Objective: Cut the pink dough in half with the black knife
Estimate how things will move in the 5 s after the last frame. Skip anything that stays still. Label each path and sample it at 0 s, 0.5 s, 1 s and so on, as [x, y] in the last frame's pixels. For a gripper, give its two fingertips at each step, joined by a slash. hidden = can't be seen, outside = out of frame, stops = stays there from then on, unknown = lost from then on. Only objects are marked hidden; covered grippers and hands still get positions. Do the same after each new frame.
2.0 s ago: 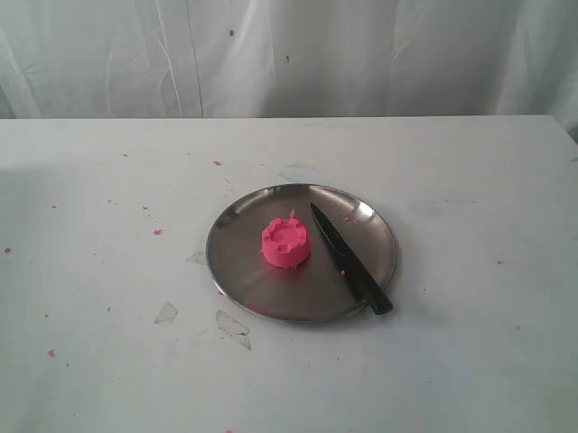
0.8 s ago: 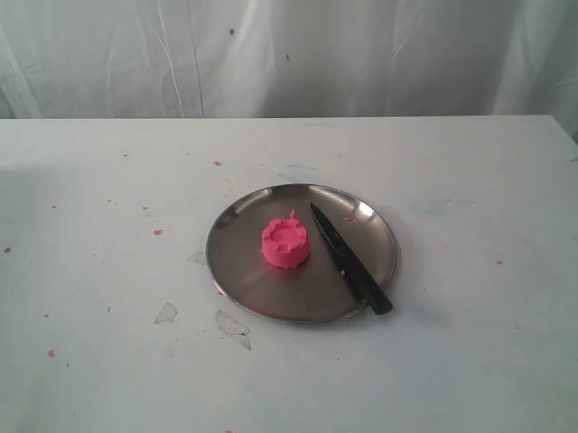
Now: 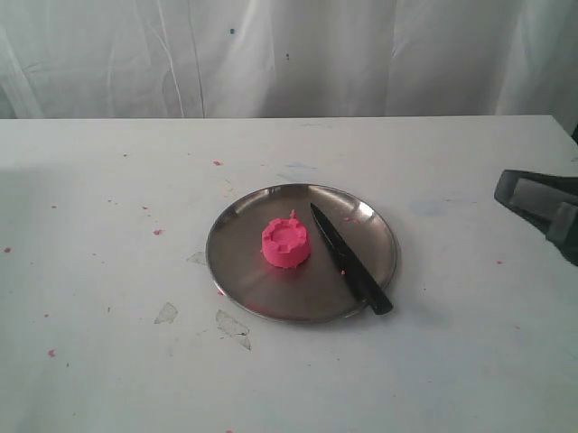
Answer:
robot's right gripper: [501, 186]/[501, 186] [509, 195]/[509, 195] outside [500, 267]/[500, 267] [441, 302]/[452, 302] [457, 204]/[472, 207] [379, 179]/[399, 191] [356, 203]/[373, 215] [342, 225]/[359, 237] [327, 243]/[345, 253] [335, 224]/[354, 231]

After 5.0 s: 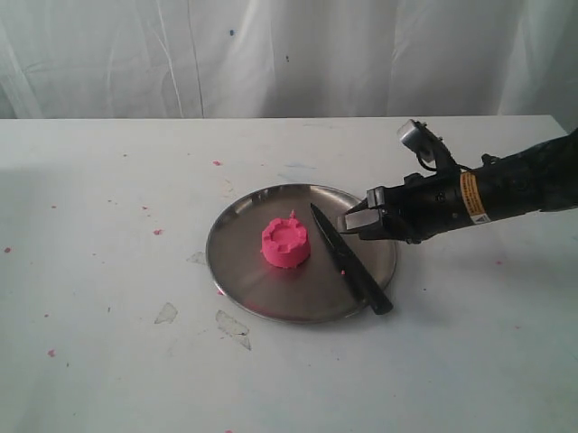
black knife: [350, 260] [350, 260] [350, 260] [348, 261] [348, 252] [348, 227] [346, 194] [343, 168] [366, 181] [339, 200] [343, 204]
robot's left gripper: outside outside outside outside outside outside outside outside outside [49, 233]/[53, 234] [229, 240]/[231, 242]
robot's right gripper: [335, 224]/[354, 231] [337, 240]/[357, 247] [337, 258]/[356, 266] [335, 265]/[353, 274] [343, 270]/[350, 273] [344, 258]/[352, 260] [350, 194]/[358, 195] [357, 182]/[365, 181] [378, 200]/[387, 197] [358, 224]/[367, 216] [356, 223]/[366, 218]

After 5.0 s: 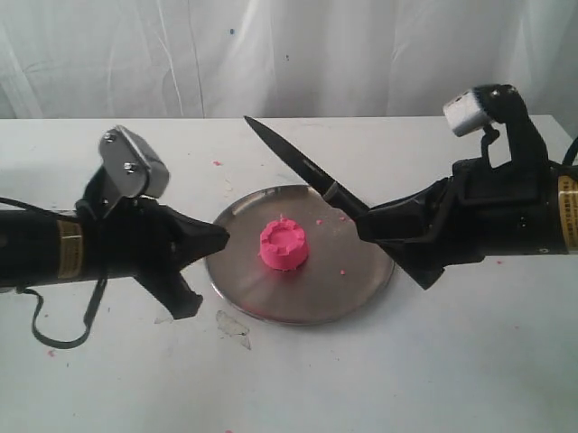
black knife: [343, 204] [347, 205] [348, 204] [351, 200] [361, 196] [373, 178] [386, 202] [451, 173] [454, 183] [417, 219] [382, 252]
robot's left gripper: [229, 240]/[231, 242] [281, 174]/[283, 176] [305, 202]/[307, 204] [314, 170]/[316, 172] [341, 167]/[344, 170] [300, 171]/[302, 174] [273, 121]/[276, 123] [301, 121]/[305, 123] [306, 121]/[309, 123] [316, 122]/[319, 124] [326, 129]/[329, 131]
robot's right gripper: [356, 223]/[366, 218] [357, 224]/[367, 219] [358, 223]/[368, 218] [357, 223]/[367, 218] [358, 223]/[367, 218] [380, 200]/[391, 197] [368, 236]/[378, 234] [458, 192]/[470, 183] [545, 203]/[560, 194] [479, 307]/[493, 301] [386, 267]/[398, 260]

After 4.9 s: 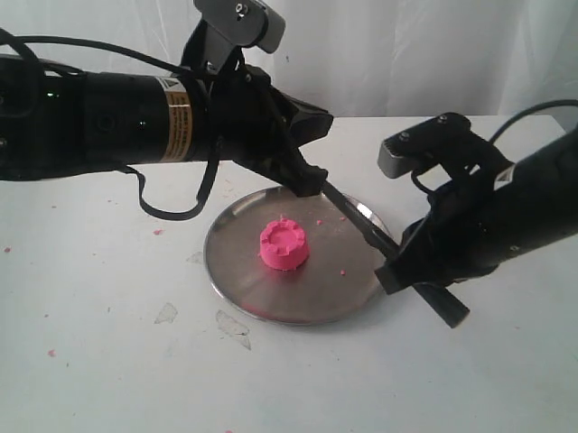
black knife: [387, 248] [367, 261] [356, 245] [341, 241] [337, 245] [331, 248] [324, 251] [317, 253] stops
robot's left gripper: [329, 128]/[332, 130] [299, 125]/[302, 127] [282, 122]/[285, 124] [259, 156]/[262, 158] [226, 169]/[229, 170] [234, 158]/[237, 159] [239, 174]/[242, 175] [237, 176]/[240, 177] [246, 174]/[249, 174] [254, 188]/[256, 189] [276, 202]/[278, 203]
robot's right gripper: [393, 274]/[405, 267] [374, 279]/[385, 272] [359, 272]/[369, 264] [345, 255]/[356, 246] [345, 272]/[355, 263] [344, 274]/[354, 266] [339, 274]/[348, 266] [325, 275]/[335, 266] stops

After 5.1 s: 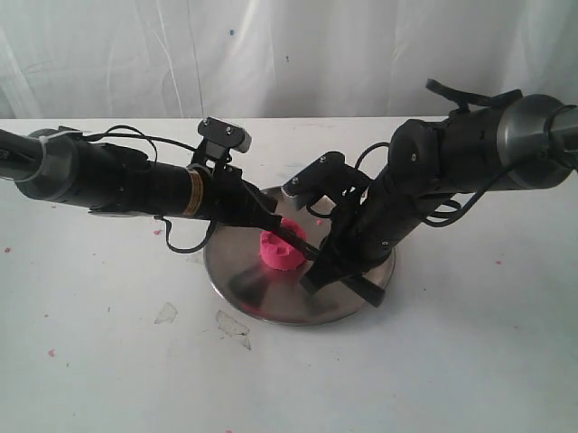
robot's left gripper: [275, 208]/[277, 209] [277, 215]/[279, 215] [280, 216]/[283, 216] [281, 216]/[283, 217] [279, 222]/[281, 223] [279, 220]/[281, 221] [272, 176]/[274, 177] [270, 191]/[272, 192] [264, 223]/[266, 224] [263, 223]/[265, 224] [257, 207]/[259, 208]
robot's right gripper: [325, 275]/[335, 267] [325, 275]/[335, 267] [325, 277]/[335, 268] [326, 286]/[336, 278] stops

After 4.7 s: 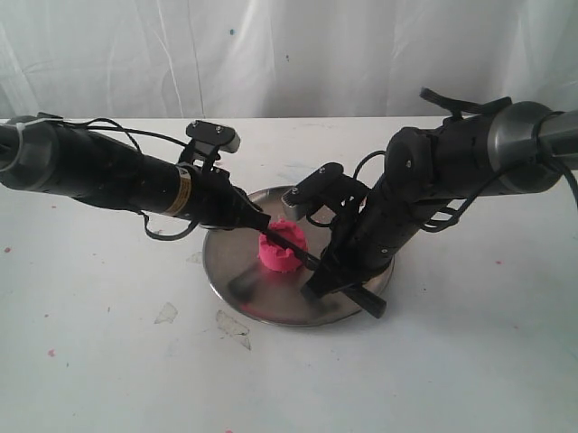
black knife: [315, 265] [315, 265] [315, 266] [315, 268] [315, 268] [315, 268] [315, 269] [316, 269] [316, 271] [315, 275] [315, 277]
robot's left gripper: [260, 217]/[262, 217] [256, 217]/[259, 217] [249, 231]/[252, 231] [245, 212]/[248, 213] [246, 209]/[249, 209] [251, 222]/[254, 222] [254, 199]/[256, 200] [264, 225]/[266, 226] [262, 234]/[264, 234] stops
robot's right gripper: [327, 287]/[336, 279] [327, 287]/[336, 279] [327, 286]/[336, 278] [327, 292]/[336, 283] [327, 292]/[337, 284] [327, 292]/[337, 284] [328, 292]/[337, 284] [328, 293]/[337, 285] [327, 281]/[336, 273] [328, 298]/[337, 290] [328, 301]/[337, 293]

